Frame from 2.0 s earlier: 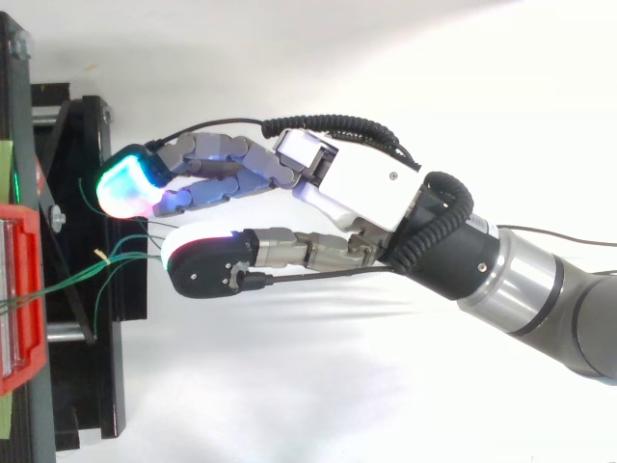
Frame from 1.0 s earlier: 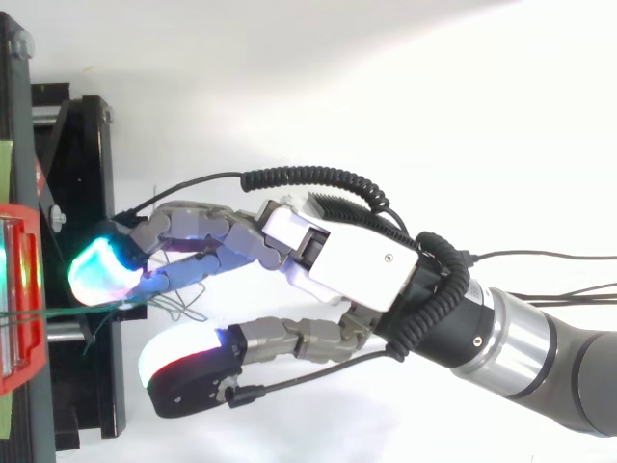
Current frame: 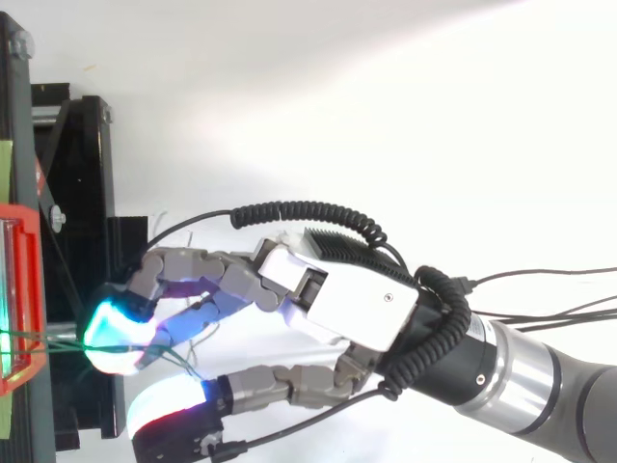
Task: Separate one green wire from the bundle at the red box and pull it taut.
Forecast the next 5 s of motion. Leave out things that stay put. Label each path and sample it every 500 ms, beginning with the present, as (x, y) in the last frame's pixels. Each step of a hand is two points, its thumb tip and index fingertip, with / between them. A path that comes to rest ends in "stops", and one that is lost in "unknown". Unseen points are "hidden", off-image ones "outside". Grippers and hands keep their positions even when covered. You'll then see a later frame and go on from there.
green wire bundle: (123, 347) (125, 353) (129, 362) (127, 369) (130, 371) (137, 370) (148, 370) (158, 370) (165, 369) (174, 365) (182, 360)
robot hand: (130, 416)/(106, 367) (124, 396)/(110, 372) (115, 403)/(104, 385) (104, 406)/(101, 396) (98, 406)/(98, 400) (114, 410)/(113, 399) (122, 404)/(122, 396) (132, 413)/(131, 396) (135, 404)/(138, 395) (142, 403)/(145, 393) (142, 389)/(150, 386)

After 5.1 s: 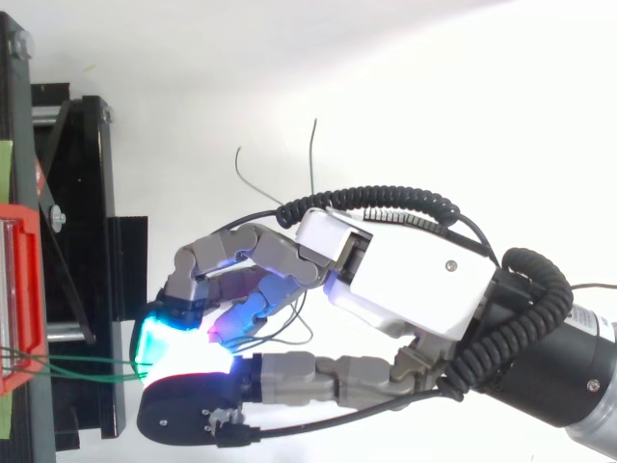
green wire bundle: (183, 359) (182, 365) (190, 368) (201, 370) (212, 372) (218, 371) (206, 367) (203, 367) (210, 369) (204, 368) (213, 373)
robot hand: (142, 387)/(150, 385) (151, 415)/(154, 393) (169, 414)/(172, 393) (189, 406)/(195, 391) (208, 397)/(217, 389) (216, 402)/(224, 385) (215, 401)/(225, 380) (216, 403)/(226, 378) (221, 409)/(227, 377) (218, 393)/(227, 376) (214, 384)/(227, 375)

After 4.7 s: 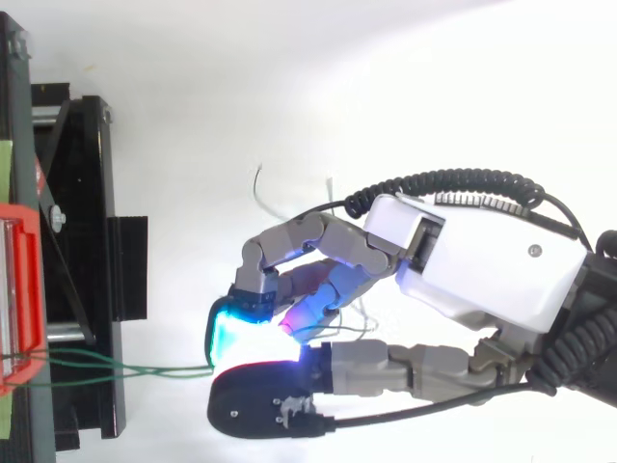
green wire bundle: (208, 369) (215, 376) (216, 380) (205, 381) (210, 383) (212, 365) (220, 378) (224, 389) (228, 400) (220, 395) (211, 390)
robot hand: (212, 376)/(227, 375) (216, 389)/(227, 375) (218, 397)/(228, 376) (219, 395)/(231, 377) (248, 408)/(257, 382) (268, 392)/(277, 374) (278, 407)/(284, 382) (278, 414)/(282, 386) (279, 431)/(274, 391) (267, 424)/(260, 385) (255, 421)/(246, 381)

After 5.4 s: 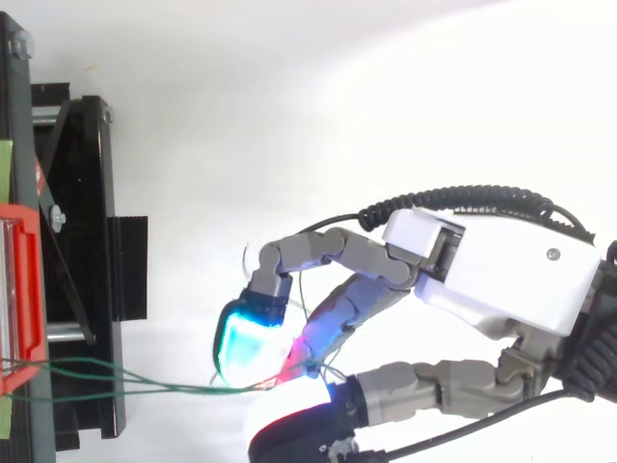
green wire bundle: (201, 390) (210, 397) (214, 395) (206, 384) (208, 387) (212, 386) (212, 389) (214, 387) stops
robot hand: (248, 429)/(234, 383) (237, 449)/(222, 401) (229, 431)/(225, 407) (223, 395)/(226, 394) (229, 418)/(228, 392) (228, 405)/(229, 392) (244, 433)/(234, 394) (236, 410)/(240, 394) (248, 420)/(245, 393) (255, 423)/(250, 392) (244, 403)/(250, 389)

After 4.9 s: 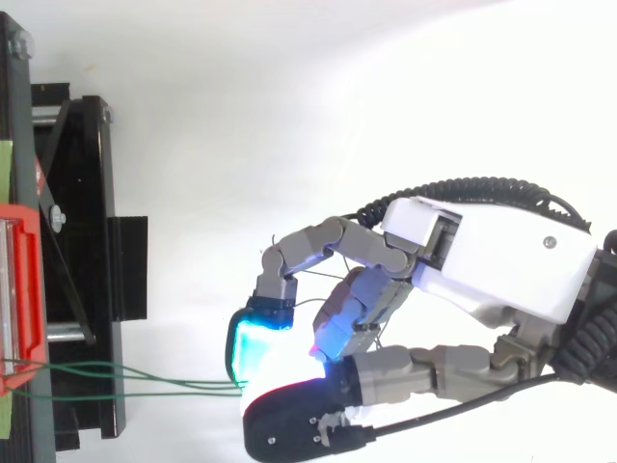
green wire bundle: (218, 387) (222, 386) (225, 380) (228, 375) (231, 367) (241, 356) (252, 348) (240, 352) (231, 352) (225, 340) (219, 332)
robot hand: (244, 403)/(250, 390) (246, 403)/(253, 388) (247, 406)/(250, 385) (248, 409)/(248, 382) (247, 400)/(242, 376) (259, 379)/(259, 369) (274, 374)/(275, 360) (251, 382)/(254, 363) (232, 384)/(237, 365) (221, 360)/(232, 355) (210, 349)/(223, 344)

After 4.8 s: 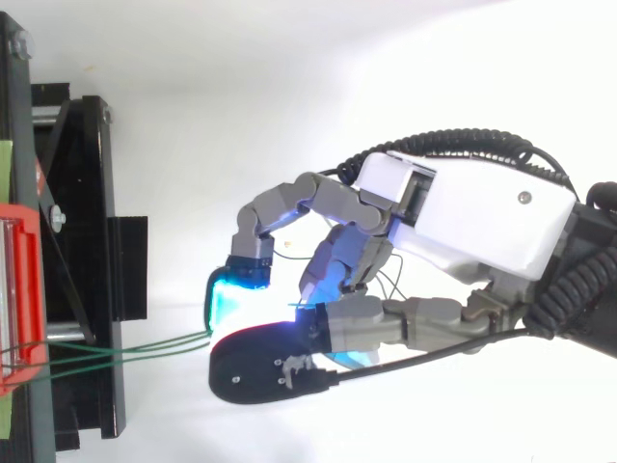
green wire bundle: (218, 331) (220, 333) (220, 330) (222, 330) (214, 323) (216, 320) (222, 326) (221, 333) (220, 341) (220, 348) (220, 352)
robot hand: (211, 345)/(225, 344) (208, 354)/(221, 344) (204, 358)/(217, 343) (213, 359)/(218, 331) (208, 348)/(217, 327) (203, 336)/(222, 325) (209, 351)/(222, 327) (213, 359)/(219, 328) (218, 367)/(217, 328) (222, 374)/(214, 329) (215, 363)/(220, 330)

